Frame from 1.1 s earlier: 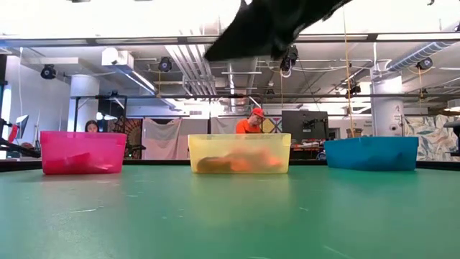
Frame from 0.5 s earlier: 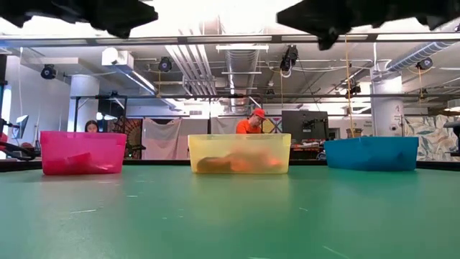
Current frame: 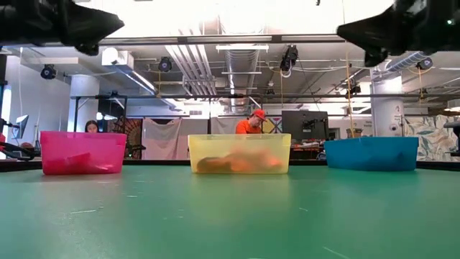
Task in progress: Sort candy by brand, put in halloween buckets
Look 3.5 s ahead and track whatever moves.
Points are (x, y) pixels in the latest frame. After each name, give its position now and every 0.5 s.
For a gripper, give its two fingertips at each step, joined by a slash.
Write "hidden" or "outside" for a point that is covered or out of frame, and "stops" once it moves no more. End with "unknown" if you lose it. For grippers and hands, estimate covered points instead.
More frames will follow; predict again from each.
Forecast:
robot's left gripper: (123, 20)/(120, 17) (117, 54)/(115, 52) (118, 72)/(118, 70) stops
robot's right gripper: (335, 28)/(335, 29) (368, 3)/(368, 3) outside (370, 30)/(370, 30) stops

